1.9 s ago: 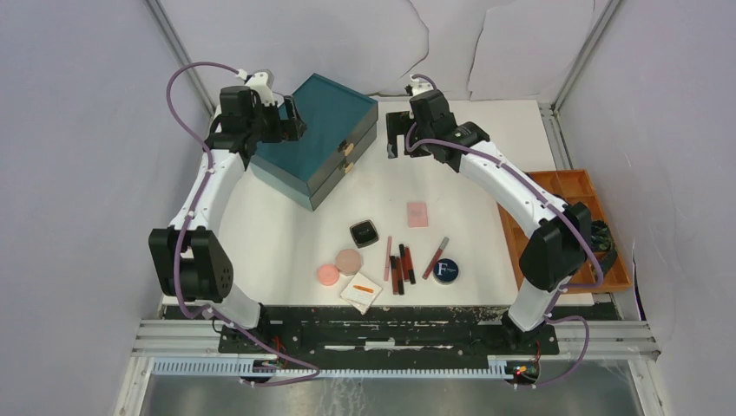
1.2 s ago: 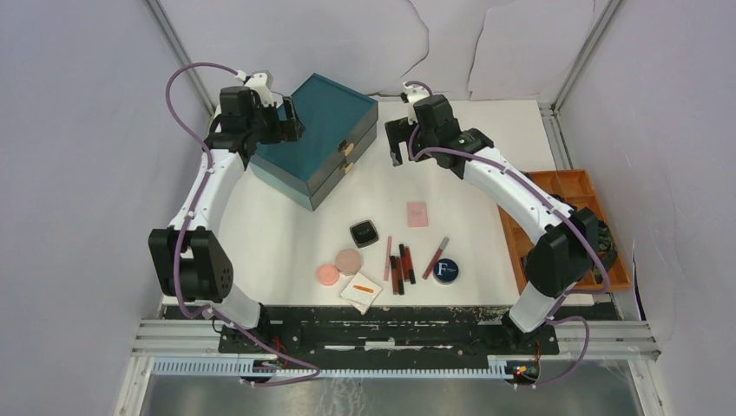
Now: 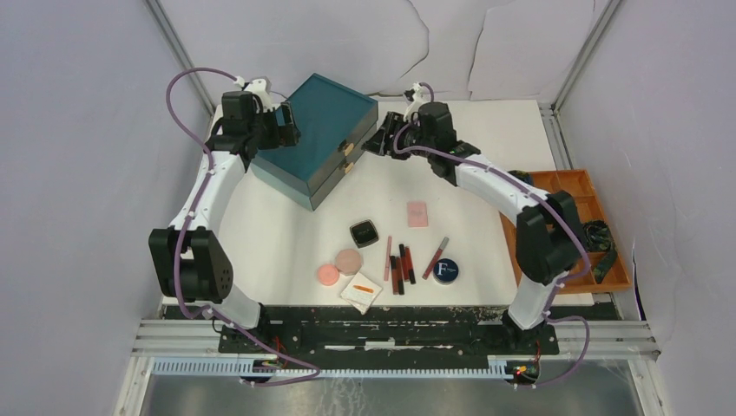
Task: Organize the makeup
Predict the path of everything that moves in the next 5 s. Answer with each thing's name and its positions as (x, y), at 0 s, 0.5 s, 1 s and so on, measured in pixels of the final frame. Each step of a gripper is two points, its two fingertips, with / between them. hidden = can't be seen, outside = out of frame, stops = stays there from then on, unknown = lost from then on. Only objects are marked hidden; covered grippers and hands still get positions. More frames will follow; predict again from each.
clear drawer with gold handle: (322, 139) (322, 139) (322, 139) (322, 139) (321, 139) (319, 137) (322, 139) (339, 146) (349, 151) stops
robot's right gripper: (362, 147)/(375, 149) (354, 144)/(362, 152) (352, 142)/(358, 152) (350, 141)/(356, 150) (347, 143)/(353, 153) (344, 140)/(346, 145) (351, 143)/(353, 147) (366, 150)/(368, 154) (378, 157)/(383, 165) (390, 164)/(410, 168) (438, 246)/(461, 247)

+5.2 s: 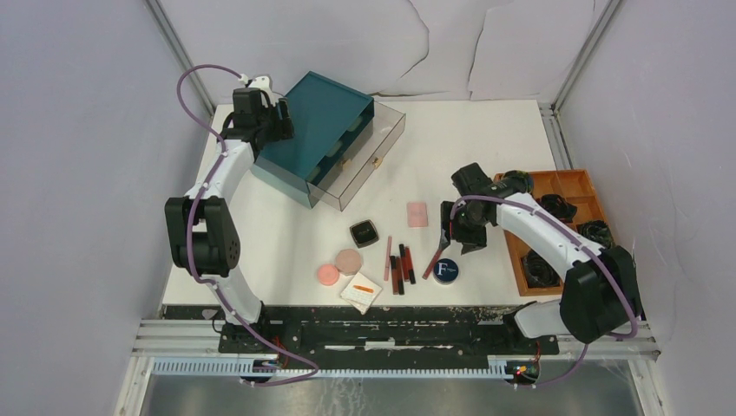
red lip gloss with silver cap: (436, 257) (436, 257) (436, 252) (432, 228) (387, 152) (358, 145) (353, 163) (359, 172) stops
round navy jar: (445, 271) (445, 271) (462, 278) (495, 292) stops
robot's right gripper: (440, 249)/(461, 251) (438, 245)/(453, 249) (442, 247)/(447, 248) (435, 218)/(435, 218) (392, 107)/(392, 107) (347, 124)/(355, 128) (359, 129)/(377, 130) (409, 250)/(424, 244) (408, 256)/(421, 251) stops

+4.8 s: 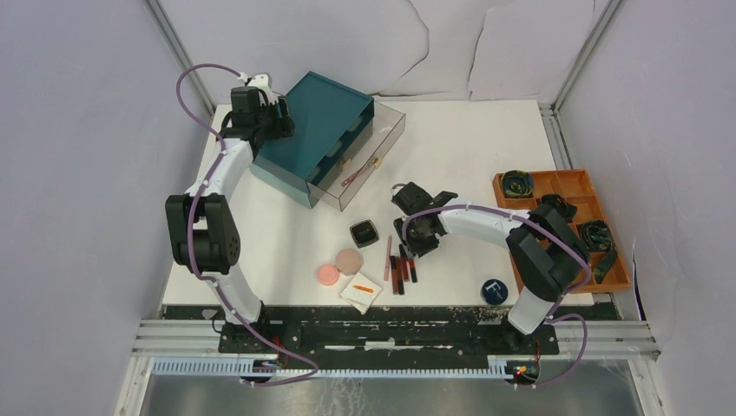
red lip gloss with black cap: (412, 264) (418, 263) (404, 224) (352, 141) (341, 159) hidden hidden hidden hidden hidden hidden
red lip gloss with black cap: (404, 262) (404, 262) (404, 262) (404, 262) (404, 262) (404, 262) (404, 262) (404, 262) (410, 261) (380, 196) (354, 148)
robot's right gripper: (408, 259)/(418, 255) (413, 258)/(419, 256) (401, 217)/(404, 216) (350, 133)/(353, 133) (349, 145)/(370, 143) (384, 217)/(401, 210) (393, 246)/(408, 241) (399, 251)/(410, 247) (405, 247)/(406, 247) (378, 175)/(378, 175) (353, 138)/(353, 138)

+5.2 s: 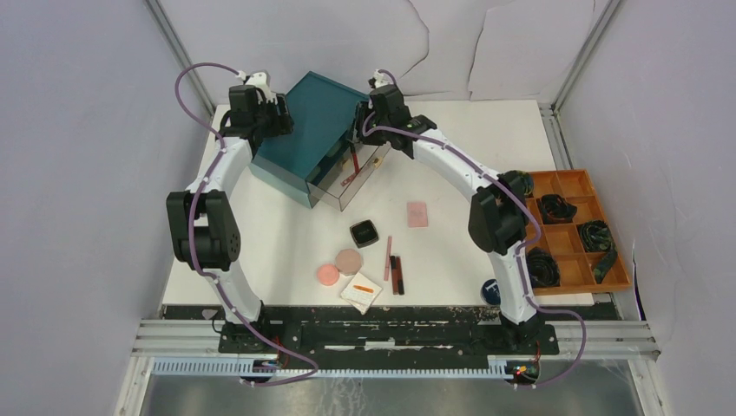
red lip gloss with black cap: (354, 155) (345, 162) (322, 169) (311, 176) hidden hidden hidden hidden hidden hidden hidden
dark brown lip gloss with black cap: (399, 275) (399, 275) (399, 275) (399, 275) (401, 274) (407, 272) (396, 237) (355, 147) (342, 152) (332, 156) hidden
robot's right gripper: (347, 137)/(359, 138) (361, 148)/(380, 145) (403, 255)/(417, 247) (398, 267)/(410, 259) (397, 271)/(410, 264) (399, 271)/(408, 266) (398, 239)/(398, 239) (350, 130)/(350, 130) (345, 146)/(364, 144) (384, 236)/(400, 228) (389, 263)/(403, 255)

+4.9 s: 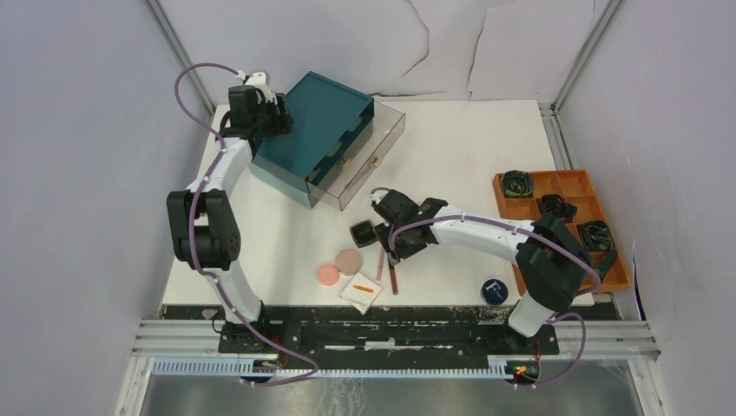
rust lip gloss with black cap: (392, 275) (396, 276) (404, 260) (360, 144) (351, 153) (323, 169) (316, 172) stops
thin pink makeup pencil: (381, 257) (381, 257) (381, 257) (381, 257) (381, 257) (381, 257) (381, 257) (382, 258) (394, 259) (392, 228) (356, 137)
robot's right gripper: (392, 262)/(406, 254) (390, 267)/(401, 261) (397, 253)/(399, 252) (356, 130)/(358, 129) (341, 135)/(358, 133) (358, 150)/(379, 145) (373, 235)/(392, 228) (381, 250)/(397, 245) (387, 246)/(392, 245) (394, 231)/(394, 231) (355, 103)/(355, 103)

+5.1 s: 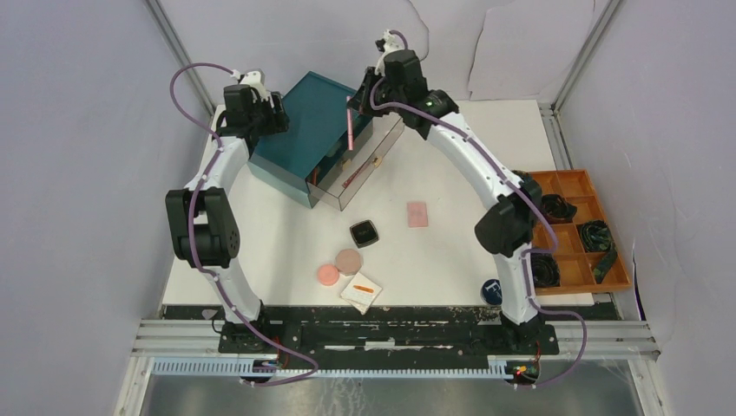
clear drawer with gold handle: (352, 153) (352, 153) (352, 153) (350, 152) (334, 144) (319, 137) stops
red lip gloss with silver cap: (358, 172) (358, 172) (358, 172) (356, 172) (342, 165) hidden hidden hidden hidden hidden hidden
thin pink makeup pencil: (350, 123) (356, 153) (355, 161) (354, 161) (345, 157) hidden hidden hidden hidden hidden hidden
robot's right gripper: (350, 105)/(350, 105) (343, 126)/(357, 129) (383, 125)/(395, 127) (393, 166)/(393, 166) (367, 150)/(367, 150) (347, 147)/(347, 147) (353, 163)/(364, 168) (351, 167)/(358, 174) (346, 159)/(352, 168) stops

